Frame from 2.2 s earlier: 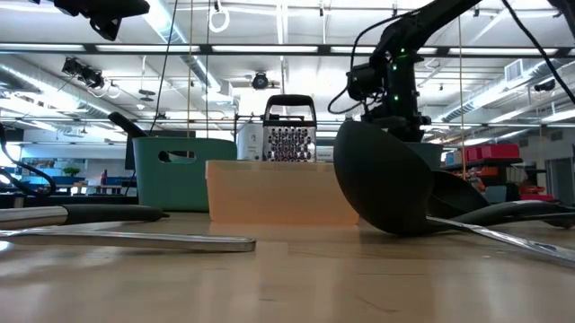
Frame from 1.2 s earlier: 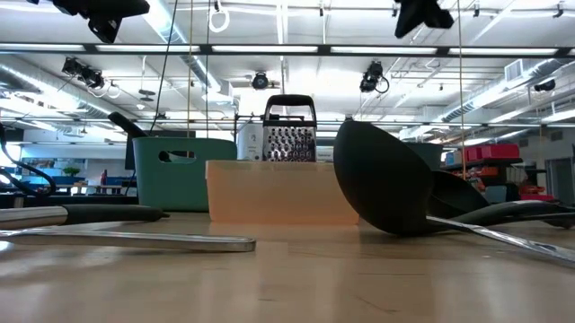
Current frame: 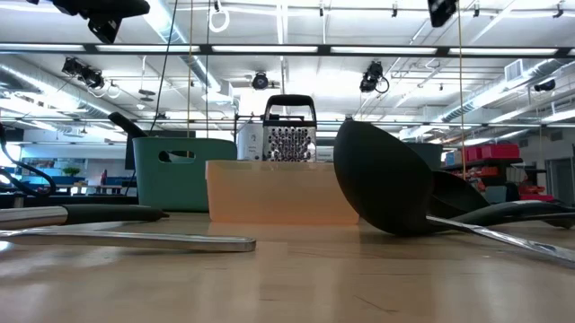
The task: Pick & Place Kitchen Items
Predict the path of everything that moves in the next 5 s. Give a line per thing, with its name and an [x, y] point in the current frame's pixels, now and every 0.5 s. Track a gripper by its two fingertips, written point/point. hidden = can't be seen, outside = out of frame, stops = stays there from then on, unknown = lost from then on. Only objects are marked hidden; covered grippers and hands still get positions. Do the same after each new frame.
large black serving spoon: [429, 191] [429, 191] [429, 191] [429, 191] [429, 191] [429, 191] [429, 191] [424, 193] [418, 196] [418, 196] [415, 183]
silver metal utensil: [510, 240] [510, 240] [510, 240] [510, 240] [510, 240] [510, 240] [510, 240] [503, 239] [496, 239] [496, 239] [494, 231]
robot's left gripper: [149, 8]/[148, 6] [147, 14]/[146, 12] [154, 32]/[153, 30] outside [425, 16]/outside [471, 138]/[499, 127] [469, 167]/[496, 161] [475, 216]/[505, 217] [476, 199]/[503, 200] [452, 195]/[473, 195] [449, 234]/[468, 239]
robot's right gripper: outside outside [468, 10]/[468, 11] [467, 34]/[466, 34] [470, 52]/[469, 52] stops

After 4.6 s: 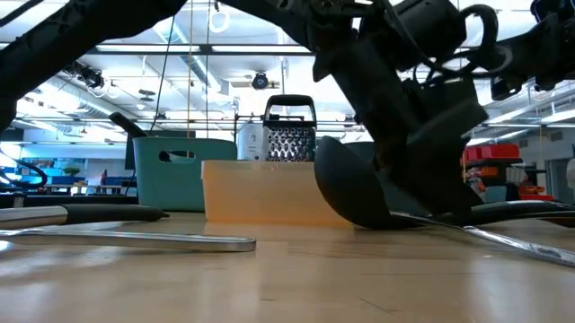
large black serving spoon: [418, 196] [414, 180] [410, 163] [397, 108] [382, 43] hidden hidden hidden hidden [210, 30] [252, 89]
silver metal utensil: [496, 239] [493, 230] [491, 221] [496, 229] [505, 244] stops
robot's left gripper: [451, 210]/[472, 211] [449, 235]/[463, 240] [440, 215]/[446, 216] [417, 144]/[421, 143] [375, 33]/[378, 28] outside outside outside outside [253, 21]/[254, 14] [296, 96]/[302, 92]

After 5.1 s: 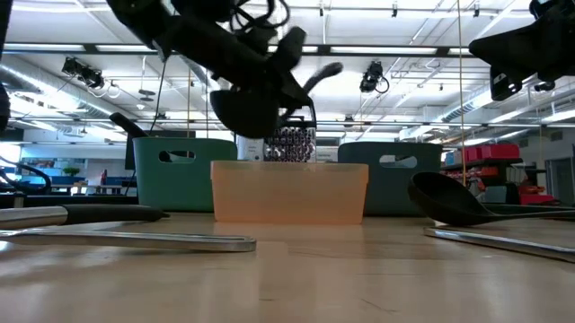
large black serving spoon: [262, 104] [277, 140] [276, 153] [275, 168] [273, 181] [270, 186] stops
robot's left gripper: [303, 103]/[308, 100] [311, 139]/[317, 137] [304, 151]/[310, 150] [305, 160]/[310, 159] [303, 182]/[310, 181] [303, 151]/[322, 147] [240, 9]/[241, 6] outside outside outside [139, 37]/[139, 37]

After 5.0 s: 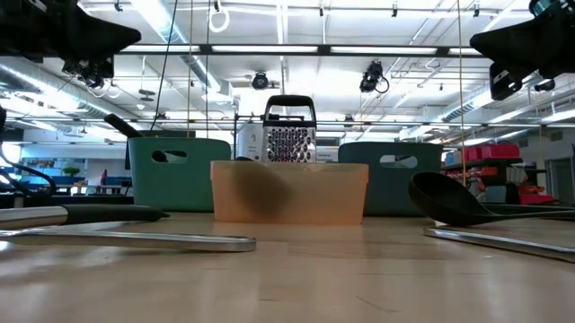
robot's left gripper: [139, 37]/[139, 37] [139, 45]/[139, 44] [139, 43]/[139, 43] [141, 45]/[141, 44] [141, 45]/[141, 44] [140, 44]/[140, 44] [141, 46]/[140, 45] [141, 46]/[140, 45] [133, 45]/[131, 43] [153, 54]/[150, 53] [168, 92]/[146, 95]
robot's right gripper: [472, 41]/[471, 41] [470, 48]/[470, 49] [438, 24]/[438, 24] [349, 20]/[349, 25] [243, 52]/[243, 60] [230, 36]/[230, 39] [291, 15]/[291, 16] [312, 35]/[312, 35] [338, 13]/[337, 14] outside outside

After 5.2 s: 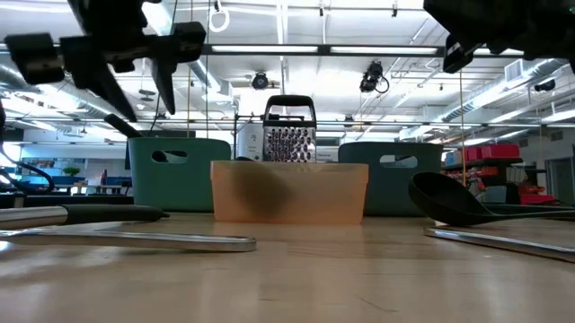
black slotted utensil with steel shaft: [63, 215] [63, 215] [63, 215] [58, 215] [54, 215] [24, 191] [9, 172] [4, 163] [3, 160] [5, 165] [17, 182]
silver table knife: [112, 240] [112, 240] [112, 240] [119, 240] [126, 240] [109, 241] [116, 233] [126, 225] [130, 222] [151, 228] [177, 233]
robot's left gripper: [174, 111]/[137, 121] [153, 179]/[103, 189] [137, 222]/[89, 227] [117, 228]/[89, 230] [100, 228]/[80, 229] [28, 208]/[1, 210] outside outside outside outside [50, 183]/[22, 181]
robot's right gripper: [425, 3]/[424, 3] [425, 2]/[424, 3] [425, 2]/[424, 2] [425, 1]/[424, 2] [425, 1]/[425, 1] outside outside outside outside outside [410, 27]/[409, 27]

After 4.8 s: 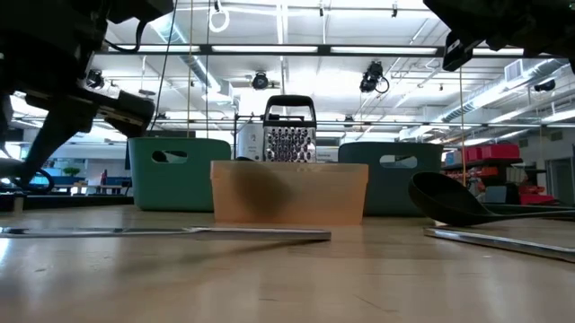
black slotted utensil with steel shaft: [7, 170] [31, 200] [51, 224] [59, 222] [67, 220] [70, 217] [77, 211] [78, 209] [79, 208] stops
silver table knife: [165, 232] [196, 233] [221, 234] [227, 234] [233, 233] [245, 233] [269, 231] [274, 233] [280, 234] stops
robot's left gripper: [20, 180]/outside [56, 183]/[28, 182] [56, 183]/[29, 181] [59, 183]/[31, 181] [60, 183]/[32, 181] [62, 184]/[35, 182] [63, 183]/[36, 182] [65, 184]/[39, 183] stops
robot's right gripper: outside [402, 51]/[397, 56] [346, 77]/[321, 89] [312, 187]/[281, 179] [306, 242]/[277, 230] [293, 251]/[285, 247] [315, 239]/[311, 236] [328, 244]/[319, 240] [334, 232]/[321, 228] [329, 14]/[328, 15] outside

